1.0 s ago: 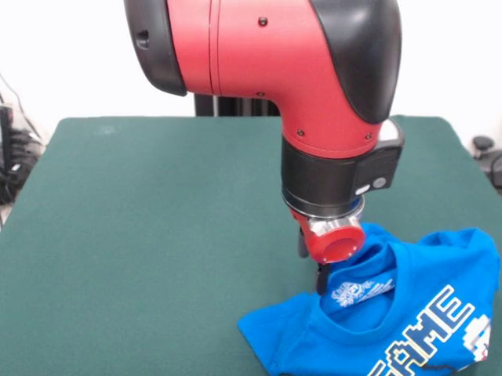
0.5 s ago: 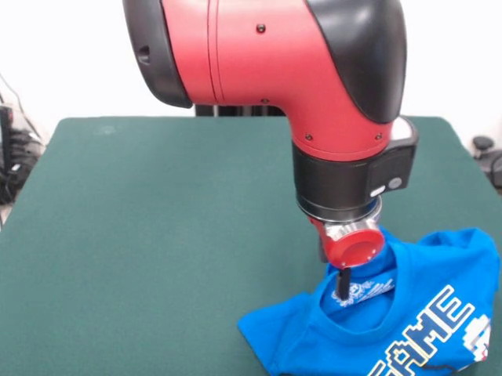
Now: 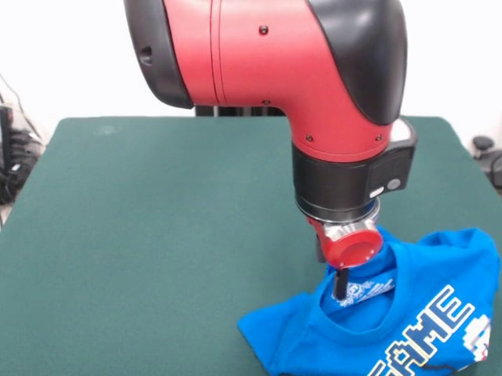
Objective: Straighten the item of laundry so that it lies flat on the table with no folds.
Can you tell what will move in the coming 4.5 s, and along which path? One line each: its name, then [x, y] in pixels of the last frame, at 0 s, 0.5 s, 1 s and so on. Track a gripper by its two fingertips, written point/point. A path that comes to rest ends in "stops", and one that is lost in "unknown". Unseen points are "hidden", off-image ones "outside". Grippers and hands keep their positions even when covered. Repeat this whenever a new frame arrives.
blue printed T-shirt: [394, 313] [394, 313] [391, 312] [393, 308] [393, 305] [388, 297] [344, 263] [258, 209] [220, 237] [216, 288]
gripper: [336, 294]/[323, 266] [323, 294]/[311, 267] [304, 300]/[293, 275] [319, 298]/[309, 274] [319, 284]/[319, 284] [321, 274]/[321, 274] [287, 184]/[287, 184] [228, 79]/[228, 79] outside outside

